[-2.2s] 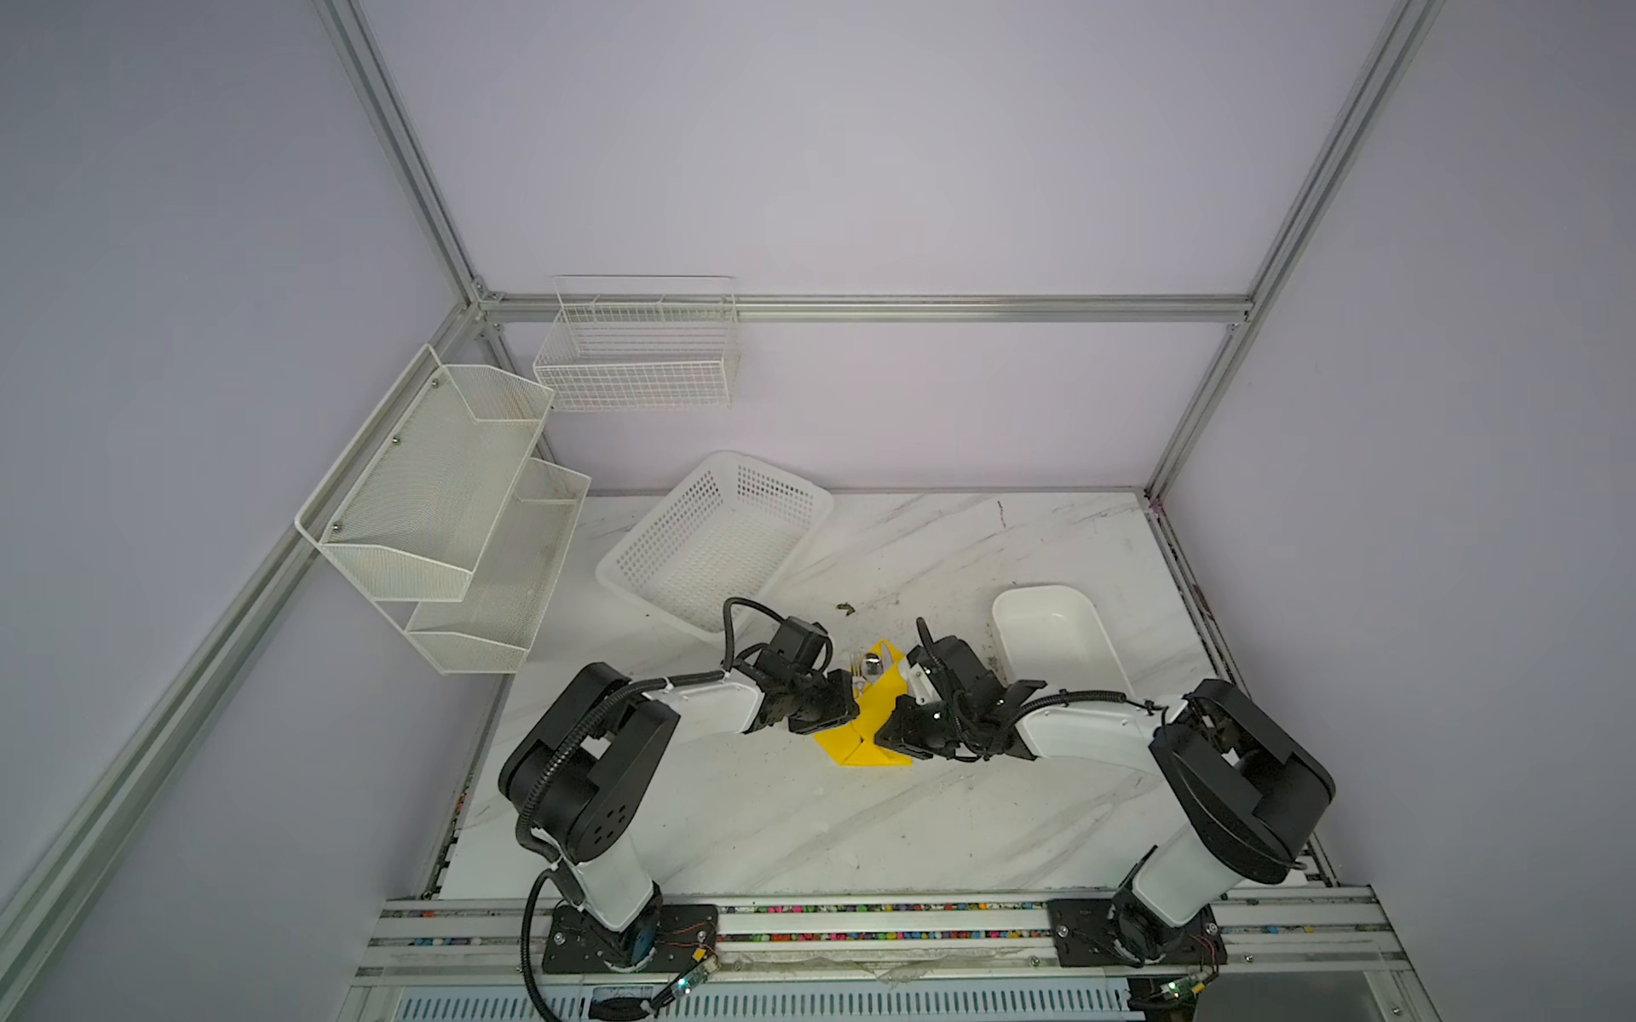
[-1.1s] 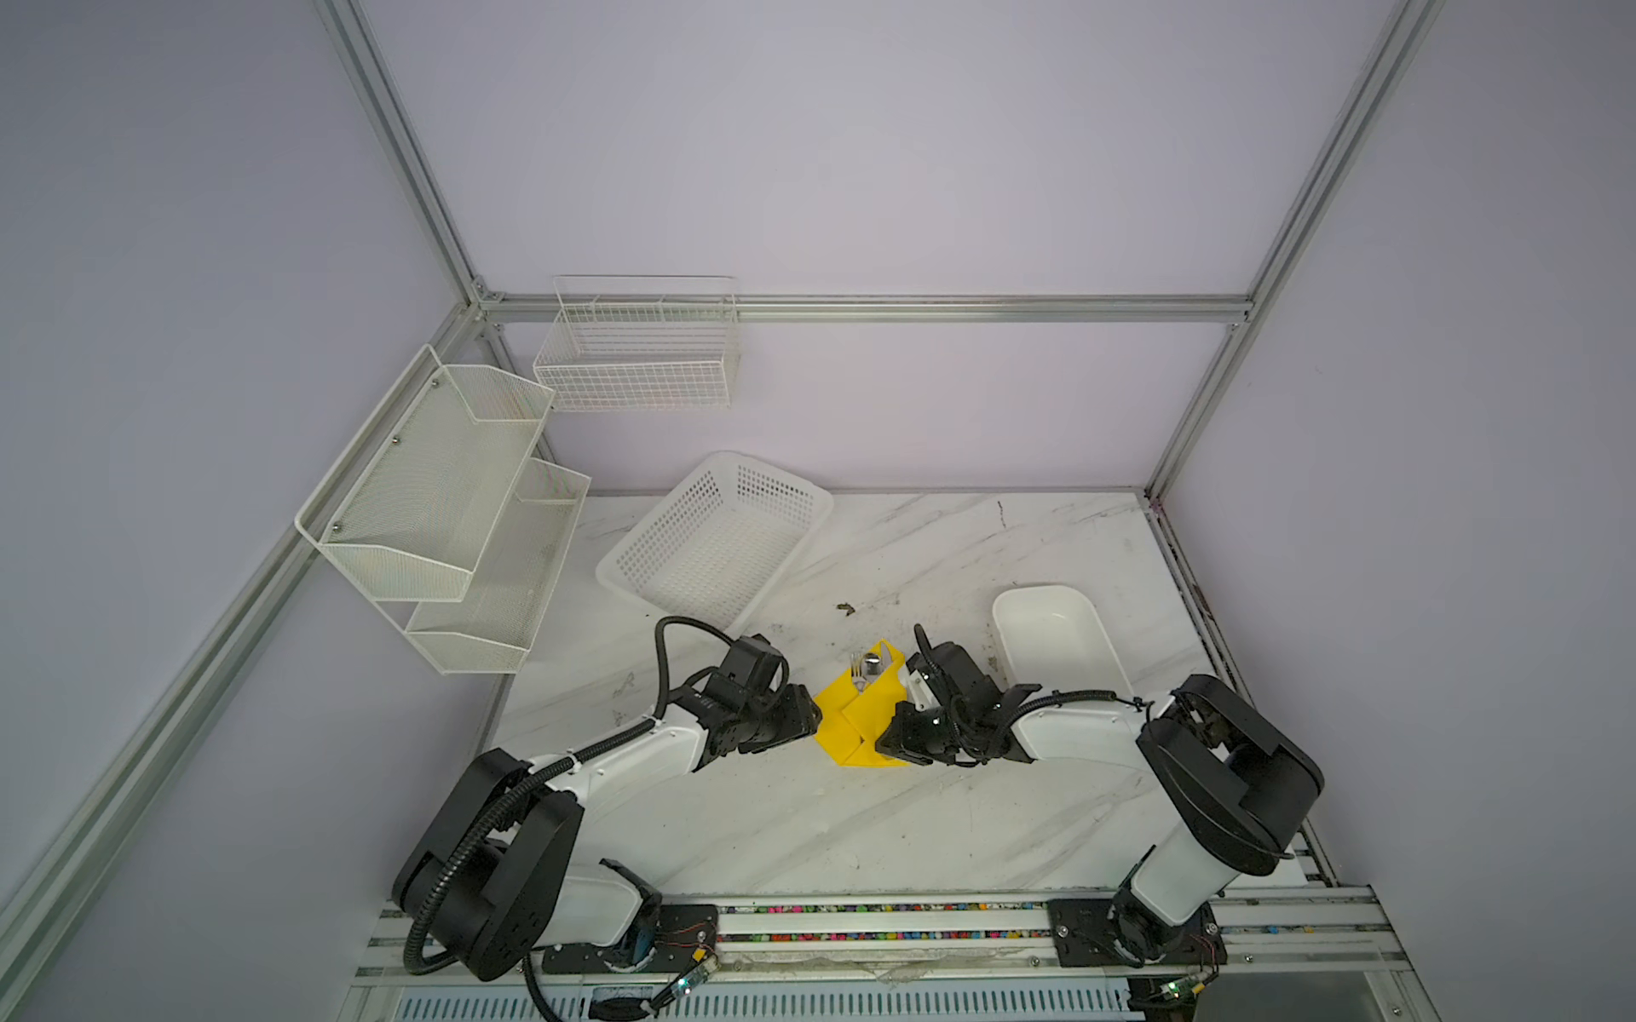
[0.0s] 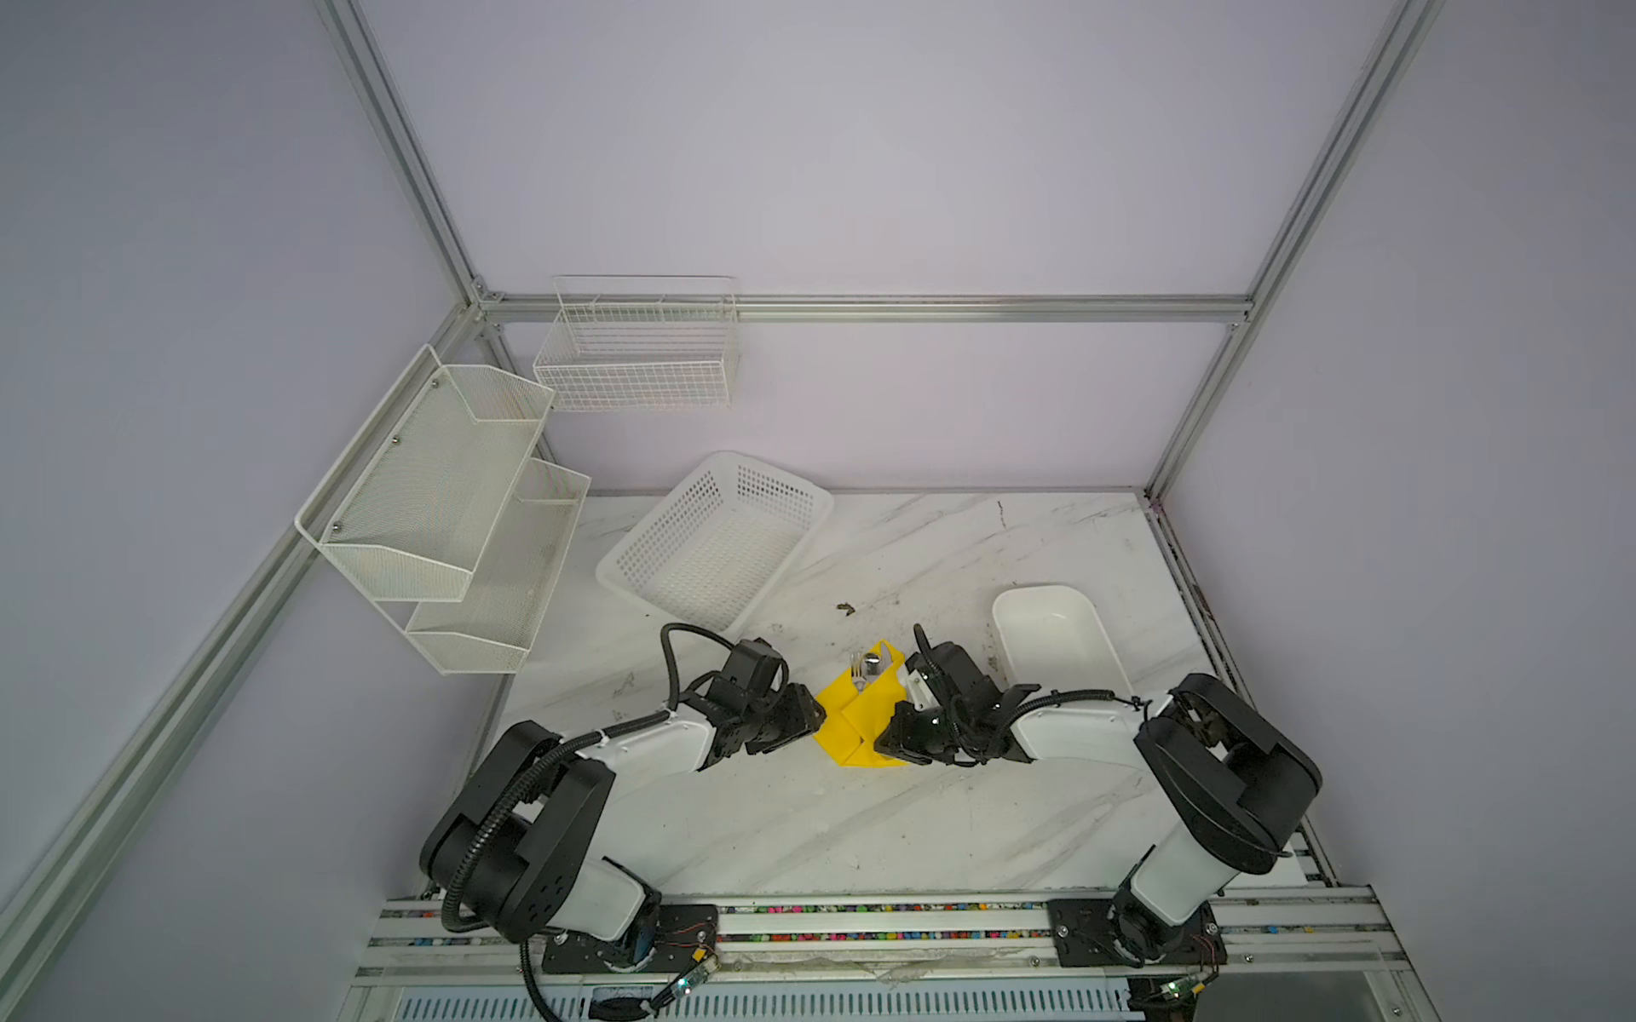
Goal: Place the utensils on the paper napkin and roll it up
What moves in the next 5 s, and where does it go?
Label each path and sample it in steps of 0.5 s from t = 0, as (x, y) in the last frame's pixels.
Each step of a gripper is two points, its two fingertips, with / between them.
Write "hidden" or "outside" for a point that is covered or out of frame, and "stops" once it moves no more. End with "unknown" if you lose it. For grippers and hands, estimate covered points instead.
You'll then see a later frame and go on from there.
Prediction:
robot's left gripper: (798, 728)/(824, 715) (806, 724)/(825, 715) (819, 718)/(830, 711) (823, 717)/(824, 717) (822, 716)/(823, 716) (827, 712)/(829, 712) (817, 720)/(823, 718) (834, 710)/(835, 710) (860, 701)/(862, 701) (872, 700)/(874, 699) (886, 696)/(888, 695)

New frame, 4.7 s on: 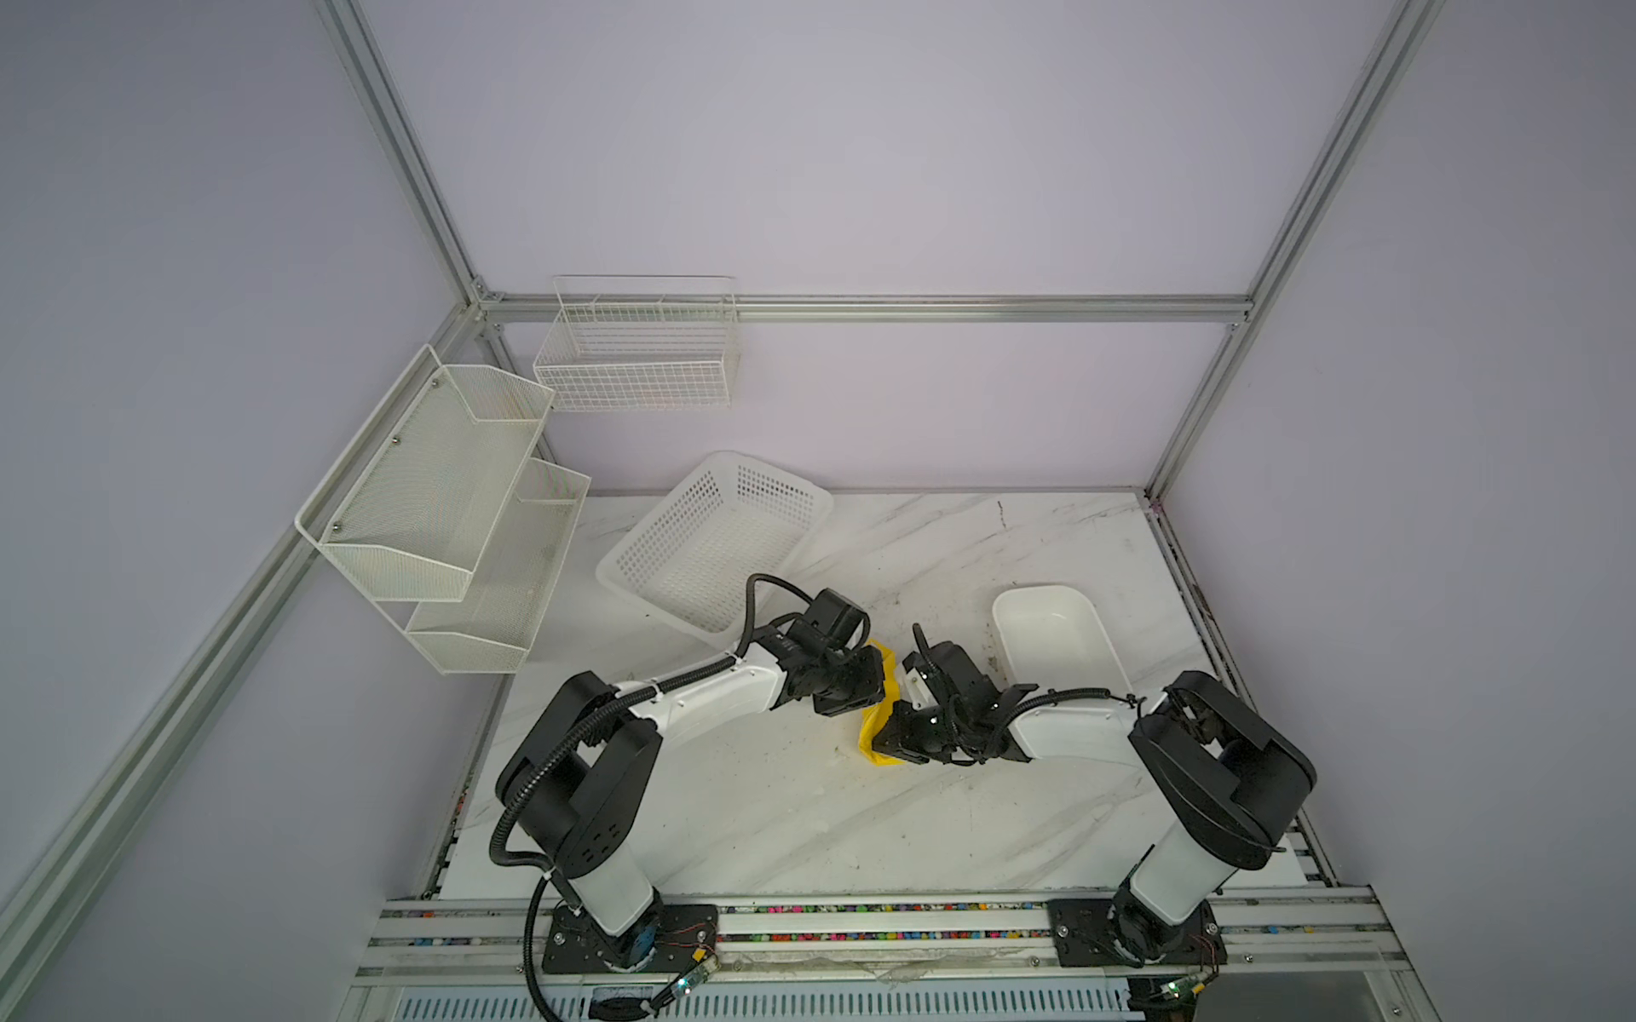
yellow paper napkin: (877, 708) (880, 708) (884, 708) (889, 708) (897, 708) (902, 703) (902, 705) (903, 705) (906, 705) stops
robot's left gripper: (882, 694)/(884, 694) (889, 693)/(890, 692) (890, 691)/(892, 691) (910, 694)/(911, 693) (915, 688)/(917, 687) (917, 690)/(919, 689) (916, 696)/(917, 696) (916, 696)/(917, 696) (921, 700)/(922, 699) (936, 694)/(938, 693) (939, 693)/(940, 692)
robot's right gripper: (872, 746)/(877, 748) (871, 744)/(877, 746) (879, 746)/(885, 748) (880, 747)/(885, 749) (886, 743)/(892, 745) (893, 753)/(898, 754) (904, 740)/(910, 742) (908, 743)/(912, 744) (904, 745)/(907, 746) (904, 744)/(907, 746) (909, 739)/(922, 745)

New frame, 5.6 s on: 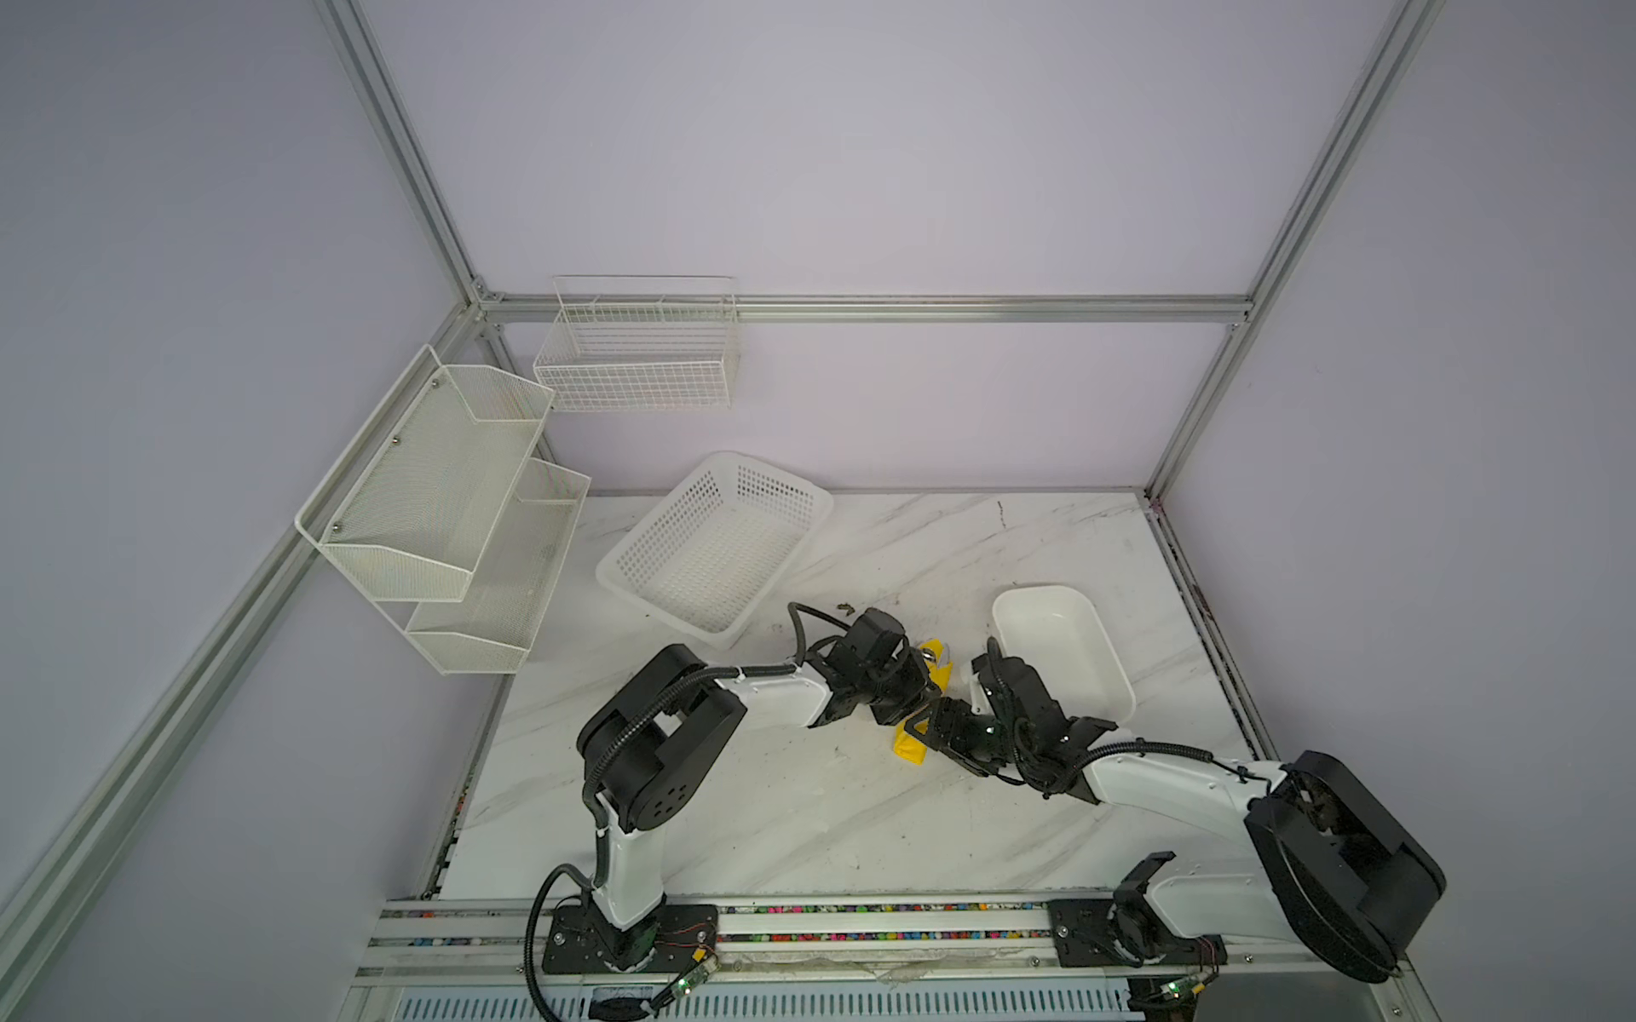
robot's left gripper: (940, 694)/(941, 693) (942, 693)/(943, 692) (945, 700)/(946, 699) (946, 699)/(947, 698) (949, 701)/(950, 700) (937, 715)/(946, 710) (889, 710)/(916, 698) (902, 727)/(926, 717) (918, 728)/(931, 723) (923, 729)/(934, 725) (892, 731)/(903, 727)
robot's right gripper: (908, 725)/(938, 744) (909, 718)/(939, 743) (919, 722)/(935, 735) (916, 722)/(941, 744) (919, 724)/(936, 740) (929, 737)/(936, 742) (933, 740)/(940, 744) (939, 742)/(947, 746) (940, 737)/(956, 745) (943, 724)/(962, 735) (929, 719)/(937, 723)

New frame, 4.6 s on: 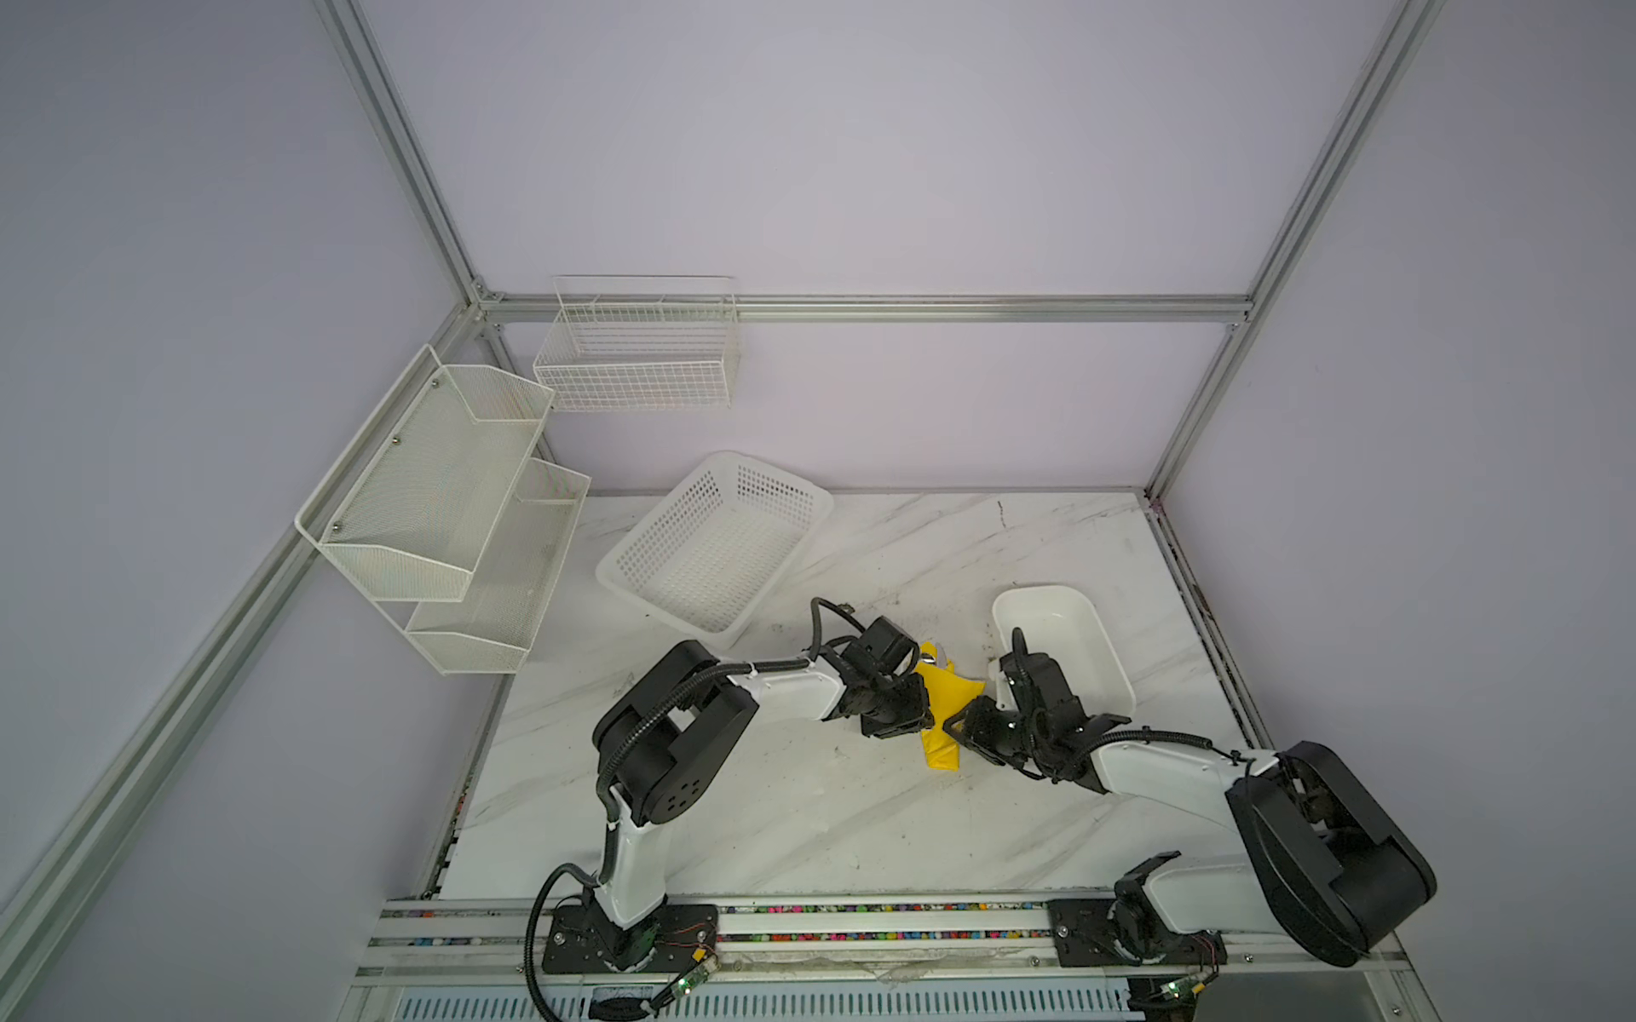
yellow paper napkin: (946, 705) (923, 698) (901, 700) (899, 702) (904, 705) stops
metal spoon: (933, 695) (915, 687) (892, 689) hidden hidden hidden hidden hidden hidden hidden hidden
robot's left gripper: (923, 729)/(934, 725) (873, 733)/(885, 727) (867, 718)/(878, 712) (894, 703)/(903, 698) (900, 710)/(907, 706) (904, 712)/(912, 708) stops
robot's right gripper: (946, 725)/(961, 734) (925, 719)/(932, 722) (901, 721)/(908, 722) (901, 726)/(908, 727) (902, 726)/(913, 729) (906, 737)/(928, 746) (919, 758)/(927, 761) (921, 752)/(936, 757) (913, 733)/(929, 740) stops

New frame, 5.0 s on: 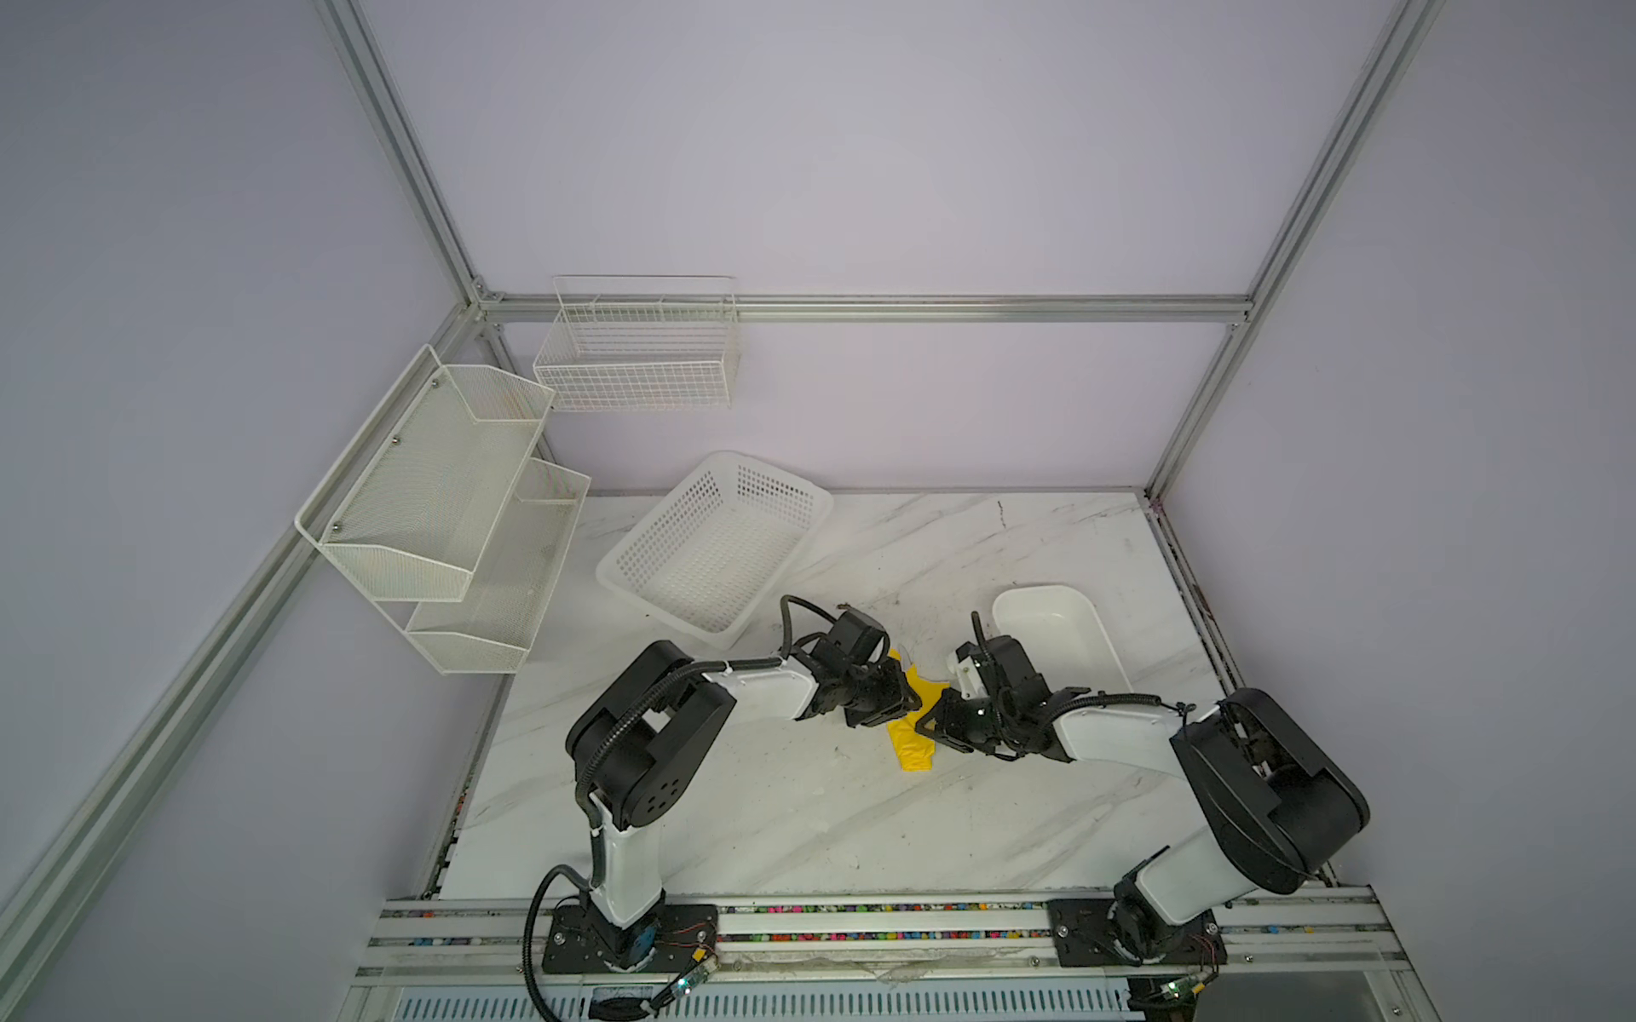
yellow paper napkin: (913, 708) (910, 708) (910, 708) (910, 708) (910, 706) (910, 705) (909, 697) (908, 686) (905, 666) (898, 633) (898, 623)
metal spoon: hidden hidden hidden (902, 695) (904, 695) (905, 695) (902, 686) (899, 674) (895, 653) (890, 618) (888, 605)
robot's left gripper: (908, 711)/(922, 704) (879, 692)/(901, 680) (874, 711)/(890, 703) (883, 709)/(893, 704) (890, 707)/(896, 704) (892, 707)/(898, 704) (883, 707)/(895, 702) (839, 696)/(864, 685) (818, 671)/(858, 658) (816, 643)/(855, 638) (841, 649)/(872, 644)
robot's right gripper: (919, 726)/(925, 729) (918, 726)/(924, 729) (917, 726)/(923, 729) (916, 726)/(923, 729) (912, 709)/(930, 718) (906, 700)/(920, 708) (910, 707)/(914, 709) (908, 697)/(910, 698) (906, 668)/(908, 669) (900, 640)/(902, 640) (899, 631)/(899, 631)

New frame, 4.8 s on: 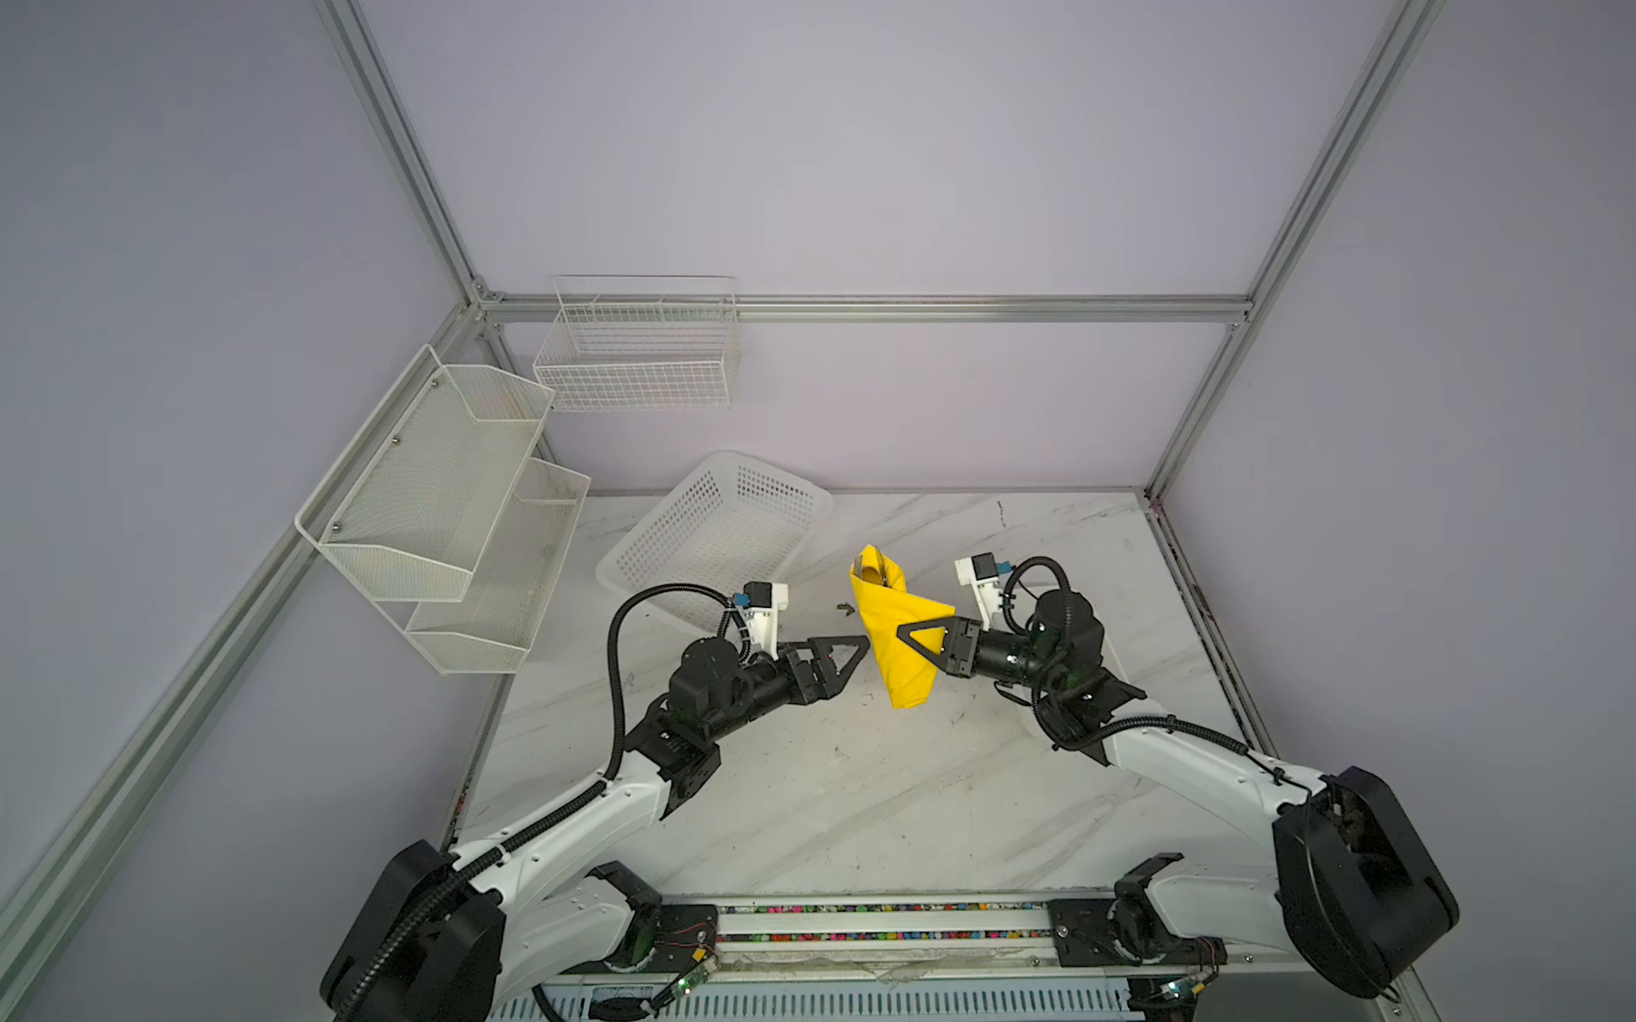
robot's left gripper: (832, 646)/(867, 643) (849, 638)/(878, 634) (867, 626)/(890, 622) (894, 614)/(904, 608) (895, 604)/(900, 601) stops
robot's right gripper: (899, 631)/(900, 631) (902, 626)/(903, 626) (901, 620)/(902, 620) (901, 619)/(901, 619) (900, 619)/(900, 619) (898, 619)/(898, 620) (899, 618)/(899, 618) (899, 616)/(899, 617) (914, 610)/(915, 610) (926, 616)/(932, 617) (931, 636)/(936, 633)

